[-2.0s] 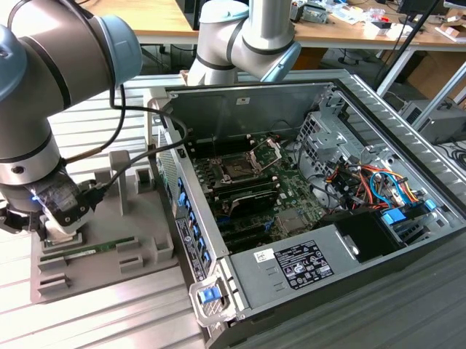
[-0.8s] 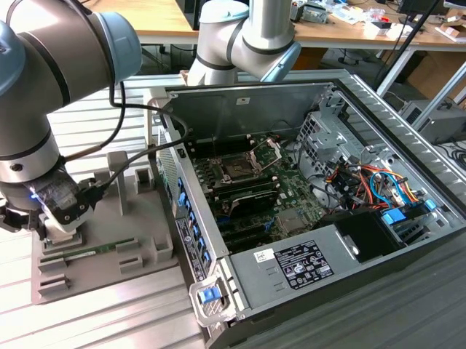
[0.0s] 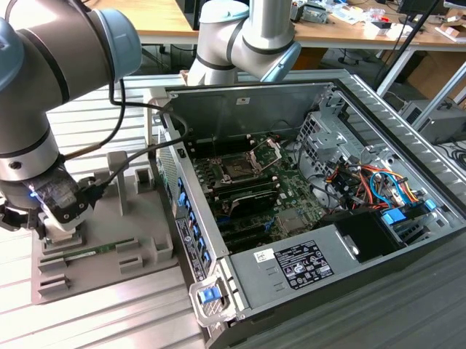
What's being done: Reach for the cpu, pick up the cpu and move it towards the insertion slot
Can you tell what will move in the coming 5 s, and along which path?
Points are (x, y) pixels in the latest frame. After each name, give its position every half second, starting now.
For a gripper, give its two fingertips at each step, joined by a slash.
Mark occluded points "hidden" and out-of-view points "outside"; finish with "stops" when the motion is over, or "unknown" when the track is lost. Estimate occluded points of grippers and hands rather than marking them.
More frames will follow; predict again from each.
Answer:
square silver CPU: (61, 232) (61, 231) (60, 230) (60, 230) (59, 229) (59, 228) (58, 228) (58, 227) (58, 226) (57, 224) (56, 222)
gripper: (74, 222)/(43, 230) (73, 222)/(42, 230) (73, 221)/(42, 230) (73, 221)/(42, 229) (73, 220)/(41, 228) (72, 219)/(41, 227) (72, 218)/(40, 226) (72, 217)/(40, 226) (71, 216)/(39, 224) (71, 215)/(39, 223) (70, 213)/(37, 221)

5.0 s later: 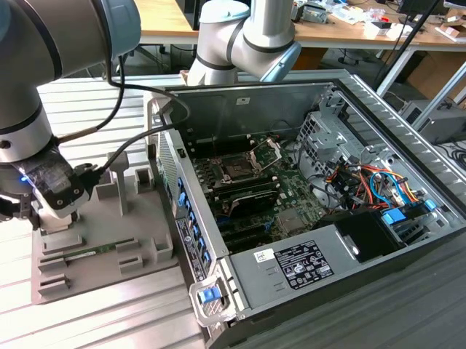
square silver CPU: (56, 222) (56, 220) (55, 219) (54, 218) (53, 216) (53, 214) (52, 213) (51, 210) (50, 208) (49, 206) (48, 204)
gripper: (70, 213)/(37, 221) (69, 211)/(37, 220) (69, 210)/(36, 218) (68, 209)/(35, 217) (68, 207)/(34, 215) (67, 205)/(33, 214) (67, 204)/(32, 212) (66, 203)/(32, 211) (65, 200)/(30, 209) (65, 198)/(29, 207) (64, 196)/(28, 204)

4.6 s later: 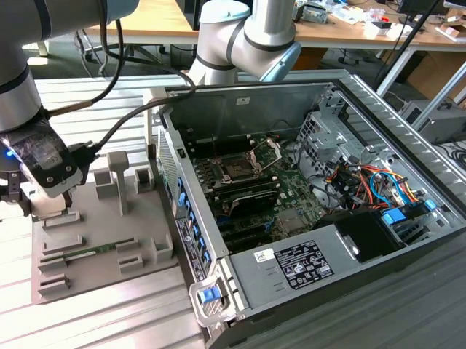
square silver CPU: (49, 206) (48, 204) (47, 202) (47, 201) (46, 200) (45, 199) (45, 198) (44, 197) (44, 195) (43, 193) (42, 191)
gripper: (64, 198)/(29, 206) (63, 196)/(28, 204) (63, 194)/(27, 202) (62, 193)/(26, 201) (62, 192)/(26, 200) (62, 191)/(25, 199) (61, 190)/(24, 198) (61, 189)/(24, 197) (60, 187)/(23, 196) (60, 186)/(22, 194) (59, 184)/(21, 192)

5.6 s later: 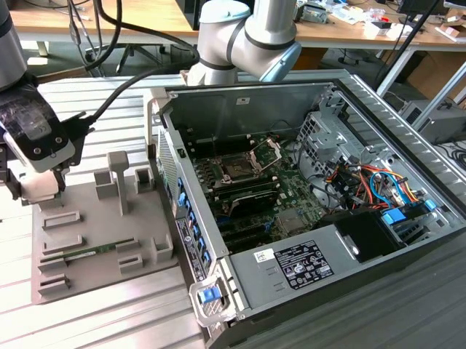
square silver CPU: (40, 188) (40, 187) (39, 184) (38, 182) (37, 180) (36, 178) (35, 176) (34, 174) (33, 172) (31, 170) (30, 168)
gripper: (58, 182)/(20, 190) (57, 179)/(19, 188) (56, 177)/(17, 185) (56, 176)/(16, 184) (55, 174)/(15, 182) (54, 172)/(14, 180) (54, 170)/(13, 178) (53, 168)/(12, 176) (52, 166)/(11, 174) (51, 164)/(10, 172) (50, 162)/(8, 169)

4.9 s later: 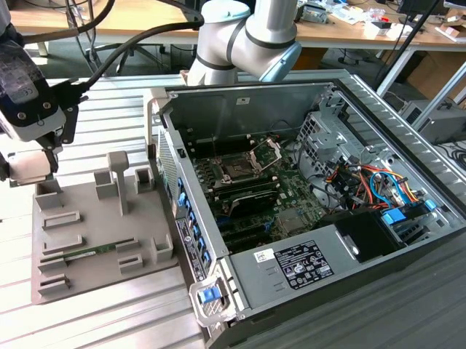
square silver CPU: (31, 169) (29, 166) (28, 163) (27, 161) (25, 158) (24, 155) (23, 152) (21, 149) (20, 146) (18, 143) (17, 141)
gripper: (51, 162)/(9, 170) (50, 160)/(7, 167) (48, 157)/(5, 164) (48, 154)/(4, 162) (47, 152)/(3, 160) (46, 149)/(1, 157) (45, 147)/outside (44, 144)/outside (42, 140)/outside (41, 138)/outside (40, 135)/outside

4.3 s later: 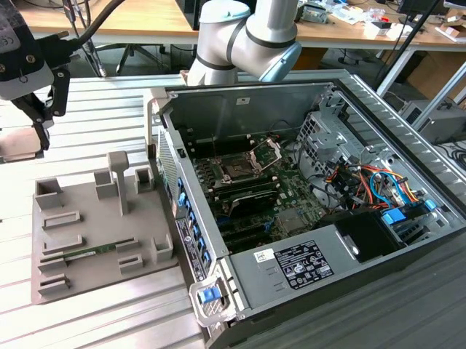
square silver CPU: (19, 144) (18, 142) (17, 139) (16, 137) (15, 135) (15, 135) (16, 135) (19, 135) (22, 134) (25, 134) (29, 133)
gripper: (42, 139)/outside (41, 136)/outside (40, 133)/outside (39, 131)/outside (38, 129)/outside (38, 129)/outside (40, 129)/outside (42, 129)/outside (45, 129)/outside (49, 128)/(1, 135) (52, 128)/(5, 135)

